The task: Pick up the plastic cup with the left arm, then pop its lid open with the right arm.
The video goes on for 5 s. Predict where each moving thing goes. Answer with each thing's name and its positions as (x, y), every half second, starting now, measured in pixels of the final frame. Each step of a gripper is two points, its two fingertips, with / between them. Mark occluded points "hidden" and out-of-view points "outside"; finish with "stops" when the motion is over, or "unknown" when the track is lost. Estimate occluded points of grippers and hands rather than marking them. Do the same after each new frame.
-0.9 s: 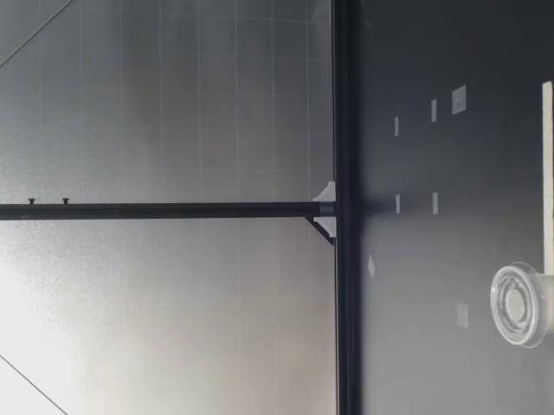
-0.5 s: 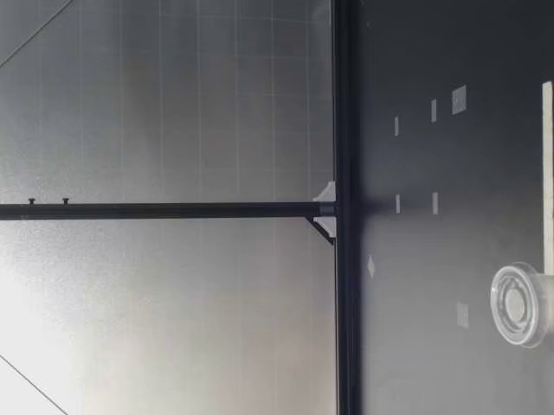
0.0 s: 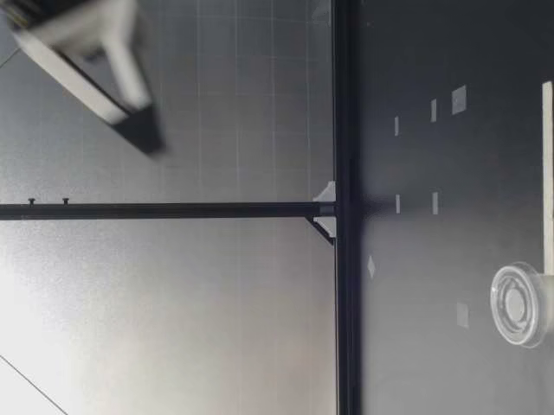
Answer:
translucent plastic cup: (530, 305) (530, 305) (530, 305) (530, 305) (530, 305) (530, 304) (530, 302) (529, 299) (528, 296) (294, 335) (202, 333)
clear plastic lid: (518, 304) (518, 304) (518, 304) (518, 304) (518, 304) (518, 304) (519, 298) (520, 288) (522, 278) (273, 324) (175, 327)
left gripper: (158, 152)/(159, 149) (311, 242)/(312, 239) (376, 258)/(377, 254) (427, 277)/(427, 273) (470, 287)/(469, 283) (502, 291)/(500, 288) (515, 286)/(514, 283) (522, 278)/(520, 275) (528, 270)/(527, 266) (343, 228)/(392, 215) (190, 243)/(270, 246)
right gripper: outside outside (290, 399)/(307, 413) (431, 356)/(466, 377) (478, 346)/(522, 368) (509, 333)/(550, 354) (518, 323)/(552, 340) (520, 317)/(552, 328) (521, 311)/(552, 315) (308, 327)/(324, 334) (228, 315)/(237, 325)

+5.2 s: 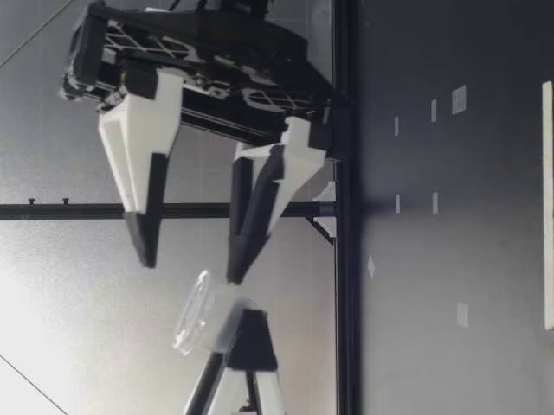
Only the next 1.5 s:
left gripper: (150, 266)/(234, 284) (0, 147)/(0, 188) (78, 184)/(83, 204) (157, 221)/(165, 220)
right gripper: (245, 302)/(255, 311) (249, 300)/(259, 307) (255, 300)/(263, 306) (260, 300)/(267, 306)

